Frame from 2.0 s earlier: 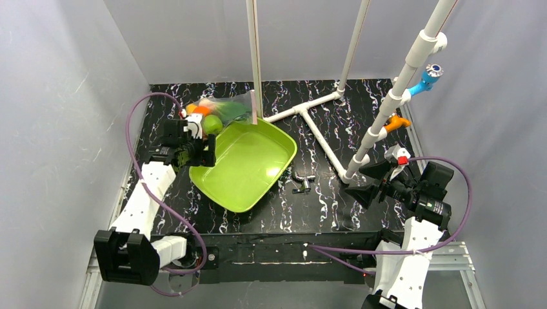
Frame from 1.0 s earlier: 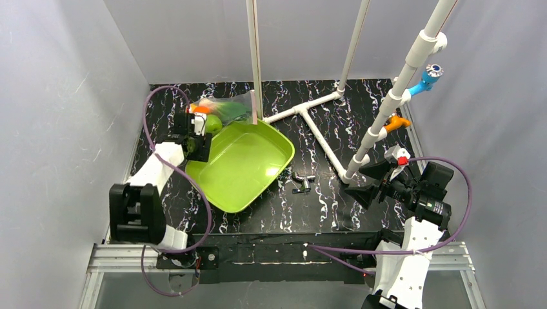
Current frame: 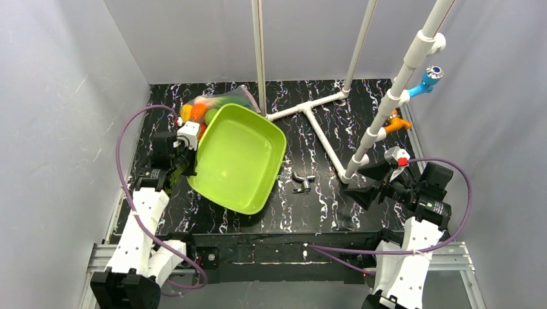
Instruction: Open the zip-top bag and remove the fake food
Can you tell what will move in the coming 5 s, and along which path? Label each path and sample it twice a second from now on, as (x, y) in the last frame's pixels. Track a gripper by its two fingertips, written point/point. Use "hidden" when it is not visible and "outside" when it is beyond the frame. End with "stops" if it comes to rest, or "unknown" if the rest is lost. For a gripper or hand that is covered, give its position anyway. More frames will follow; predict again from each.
lime green plastic tub: (238, 158) (213, 155) (180, 153) (172, 162) stops
clear zip-top bag of fake food: (217, 108) (216, 104) (214, 105) (211, 110) (211, 110) (211, 110) (210, 106) (209, 102) (208, 98) (221, 95) (213, 116)
robot's left gripper: (196, 160)/(197, 161) (173, 170)/(174, 170) (152, 181)/(153, 181) (139, 194)/(157, 180) (164, 161)/(189, 153) (215, 132)/(230, 151) (223, 120)/(228, 138) (223, 117)/(223, 117) (200, 78)/(200, 78) (186, 72)/(186, 72) (197, 106)/(197, 106)

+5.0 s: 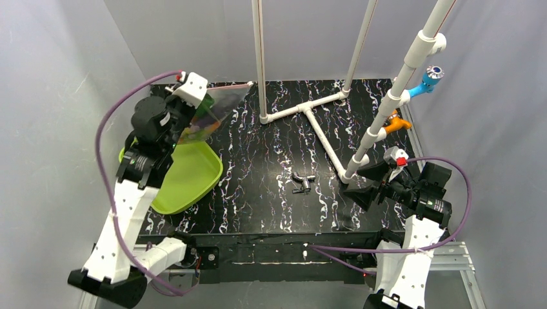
clear zip-top bag of fake food: (209, 111) (246, 160) (251, 171) (258, 176) (266, 177) (267, 181) (266, 184) (264, 185) (267, 187) (273, 188) (276, 189)
robot's left gripper: (187, 91)/(187, 91) (219, 130)/(219, 130) (234, 150)/(234, 150) (242, 153)/(242, 153) (250, 156)/(250, 156) (249, 163)/(249, 163) (249, 164)/(249, 164) (247, 166)/(247, 166) (243, 168)/(247, 170) (227, 160)/(242, 180) (259, 152)/(267, 175)
robot's right gripper: (344, 190)/(357, 171) (354, 179)/(373, 160) (346, 196)/(359, 171) (336, 217)/(335, 188) (319, 185)/(321, 156) (303, 179)/(302, 158) (297, 174)/(296, 169) (296, 175)/(296, 168) (298, 172)/(298, 172) (303, 172)/(303, 172) (304, 173)/(304, 173)

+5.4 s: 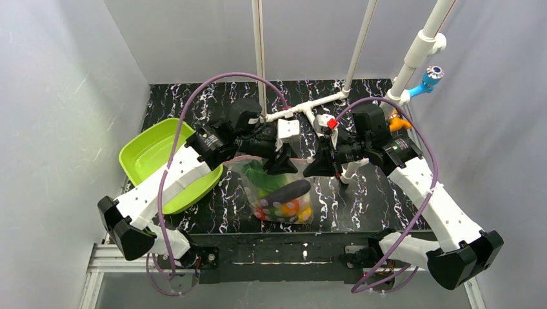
clear zip-top bag of fake food: (278, 190) (274, 189) (283, 187) (292, 190) (293, 193) stops
robot's left gripper: (299, 158)/(299, 168) (295, 164)/(295, 164) (301, 159)/(301, 159) (297, 165)/(297, 166) (289, 140)/(299, 161) (307, 152)/(311, 160) (309, 154)/(309, 154) (301, 160)/(301, 160) (297, 162)/(297, 162) (295, 165)/(295, 166) (296, 167)/(296, 167)

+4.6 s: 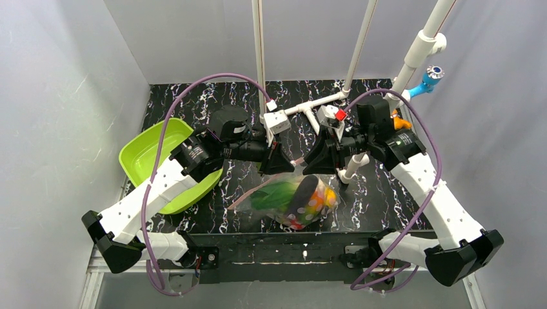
robot's left gripper: (295, 165)/(295, 166) (296, 167)/(296, 167) (292, 169)/(293, 169) (285, 172)/(285, 172) (280, 172)/(280, 173) (280, 176)/(280, 176) (289, 177)/(289, 177) (289, 176)/(289, 176) (279, 175)/(279, 175) (272, 179)/(272, 180) (275, 182)/(275, 182)
robot's right gripper: (303, 173)/(301, 165) (299, 168)/(299, 168) (300, 166)/(300, 166) (301, 166)/(301, 166) (304, 169)/(304, 169) (310, 182)/(306, 164) (303, 184)/(298, 161) (301, 171)/(301, 171) (306, 169)/(306, 169) (311, 170)/(311, 170) (319, 175)/(319, 175)

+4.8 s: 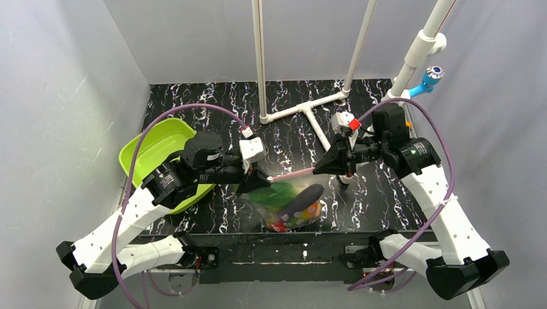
clear zip-top bag of fake food: (285, 200) (291, 202) (293, 204) (295, 205) (298, 204) (301, 203) (300, 203) stops
robot's left gripper: (272, 180)/(272, 180) (276, 182)/(276, 183) (275, 186)/(275, 186) (275, 186)/(275, 187) (270, 188)/(270, 189) (264, 187)/(264, 188) (259, 185)/(259, 186) (255, 184)/(255, 185) (255, 174)/(262, 201) (282, 147)/(287, 177) (300, 164)/(301, 180)
robot's right gripper: (313, 170)/(313, 170) (320, 175)/(320, 175) (322, 180)/(322, 180) (324, 179)/(324, 179) (326, 177)/(326, 177) (329, 174)/(329, 174) stops

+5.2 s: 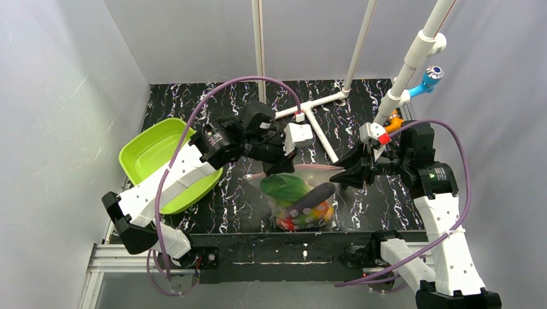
clear zip-top bag of fake food: (297, 197) (272, 175) (259, 154) (265, 151) (274, 157) (277, 164) (281, 170) (283, 174) (283, 176) (284, 178) (285, 181)
robot's left gripper: (296, 168)/(296, 168) (268, 147)/(268, 147) (255, 127)/(255, 127) (267, 125)/(267, 125) (275, 151)/(275, 151) (280, 164)/(280, 164) (285, 170)/(285, 170) (294, 179)/(294, 179) (295, 181)/(295, 181) stops
robot's right gripper: (329, 179)/(329, 168) (335, 195)/(336, 163) (335, 202)/(335, 170) (329, 211)/(325, 181) (319, 210)/(313, 182) (319, 212)/(312, 184) (320, 210)/(314, 182) (316, 200)/(310, 172) (311, 193)/(307, 168) (309, 184)/(308, 177) (308, 179)/(308, 179)

